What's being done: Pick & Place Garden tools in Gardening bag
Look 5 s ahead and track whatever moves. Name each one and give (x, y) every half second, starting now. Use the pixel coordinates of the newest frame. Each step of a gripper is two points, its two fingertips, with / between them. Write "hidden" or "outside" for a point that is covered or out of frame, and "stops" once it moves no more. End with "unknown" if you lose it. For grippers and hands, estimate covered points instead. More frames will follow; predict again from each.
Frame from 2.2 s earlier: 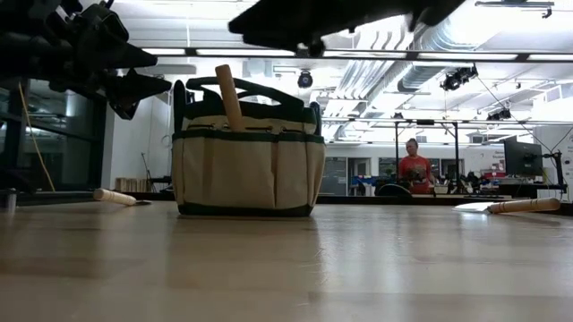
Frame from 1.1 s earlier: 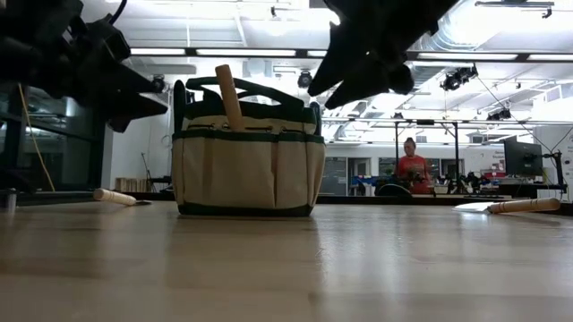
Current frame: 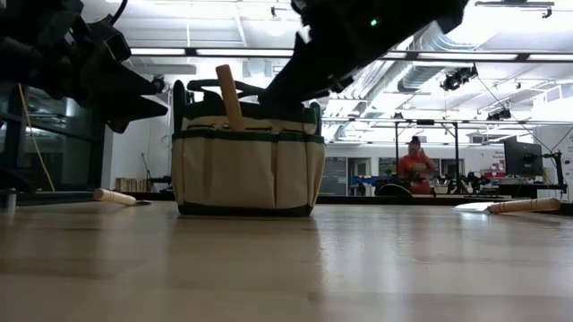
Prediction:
beige and green gardening bag: (248, 154) (248, 154) (248, 154) (249, 154) (265, 153) (309, 148) (339, 147) (346, 148) (348, 148) stops
robot's right gripper: (261, 102)/(268, 104) (261, 104)/(267, 101) (267, 119)/(271, 113) (277, 131)/(278, 126) (295, 128)/(295, 128) (352, 117)/(352, 117) (390, 112)/(390, 112) (392, 112)/(392, 112) (394, 107)/(386, 110) (401, 84)/(385, 98) (386, 48)/(374, 60)

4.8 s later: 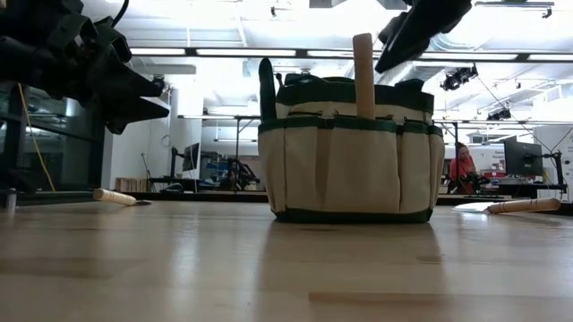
beige and green gardening bag: (351, 148) (351, 148) (351, 148) (351, 148) (354, 149) (355, 150) (354, 150) (352, 152) (341, 152) (328, 153) (324, 153)
robot's left gripper: (167, 111)/(161, 92) (166, 112)/(160, 93) (165, 114)/(159, 96) (165, 116)/(159, 97) (164, 117)/(158, 99) (164, 118)/(158, 101) (163, 119)/(157, 101) stops
robot's right gripper: (392, 57)/(379, 71) (381, 35)/(368, 43) (351, 47)/(347, 48) (359, 92)/(351, 84) (371, 101)/(361, 91) (362, 114)/(355, 100) (357, 102)/(355, 87) (354, 98)/(356, 81) (338, 104)/(340, 89) (321, 100)/(322, 86) (311, 98)/(311, 85)

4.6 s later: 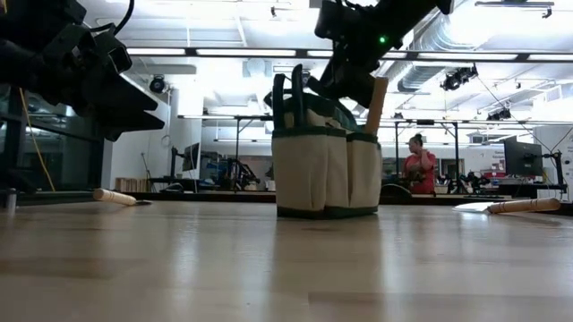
beige and green gardening bag: (325, 153) (324, 153) (324, 153) (321, 153) (310, 155) (308, 155) (275, 150) (303, 122) (355, 115) (370, 127) (351, 130)
robot's right gripper: (320, 100)/(320, 85) (310, 100)/(310, 87) (303, 104)/(303, 94) (300, 105)/(300, 98) (300, 104)/(300, 102) (300, 104)/(300, 104) (284, 70)/(284, 70) (290, 31)/(290, 31) outside (309, 22)/(309, 22) (300, 33)/(296, 35)

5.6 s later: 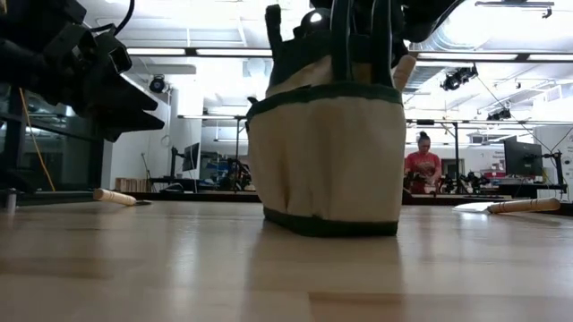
robot's left gripper: (162, 123)/(156, 105) (162, 122)/(156, 105) (163, 118)/(157, 99) (180, 86)/(172, 67) (216, 86)/(201, 74) (255, 88)/(236, 85) (254, 103)/(242, 108) (242, 124)/(232, 127) (254, 101)/(238, 107) (271, 60)/(257, 71) (281, 52)/(267, 66)
robot's right gripper: (293, 32)/(276, 46) (319, 43)/(301, 57) (341, 60)/(324, 73) (363, 35)/(353, 54) (391, 52)/(386, 72) (402, 39)/(395, 62) (398, 38)/(395, 62) (402, 34)/(398, 58) (407, 28)/(403, 54) (407, 28)/(403, 54) (402, 31)/(400, 55)

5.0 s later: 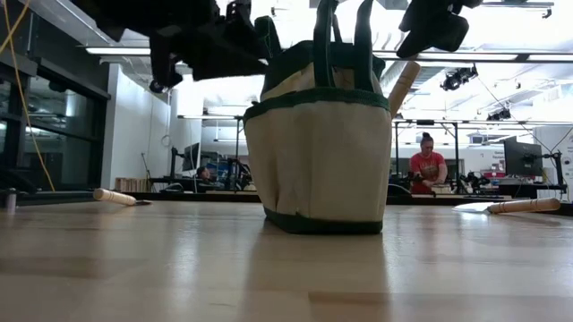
robot's left gripper: (281, 52)/(267, 66) (290, 40)/(279, 53) (290, 41)/(280, 54) (290, 37)/(279, 48) (286, 43)/(283, 46) (285, 53)/(285, 54) (285, 56)/(285, 56) (284, 61)/(284, 61) (283, 62)/(283, 62) stops
robot's right gripper: (402, 31)/(400, 55) (402, 31)/(400, 55) (402, 31)/(400, 55) (402, 31)/(400, 55) (402, 31)/(400, 55) (402, 31)/(400, 55) (399, 33)/(399, 57) (413, 18)/(412, 50) (409, 76)/(409, 110) (290, 55)/(298, 93) (302, 100)/(313, 125)

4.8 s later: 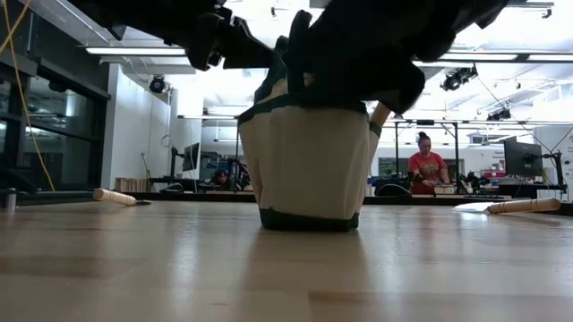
beige and green gardening bag: (309, 139) (309, 143) (310, 145) (298, 148) (278, 152) (271, 154) stops
robot's left gripper: (283, 63)/(283, 63) (277, 70)/(277, 70) (276, 67)/(276, 67) (290, 57)/(290, 57) (289, 74)/(289, 74) (279, 79)/(280, 80) (278, 69)/(280, 71) (262, 52)/(271, 63) (267, 57)/(276, 65) (268, 65)/(271, 70) (242, 44)/(243, 43)
robot's right gripper: (286, 65)/(296, 100) (305, 109)/(317, 130) (333, 137)/(348, 148) (335, 146)/(353, 149) (333, 162)/(352, 160) (332, 167)/(350, 162) (334, 168)/(351, 164) (338, 172)/(356, 168) (356, 178)/(374, 174) (362, 183)/(379, 179) (427, 148)/(448, 146)

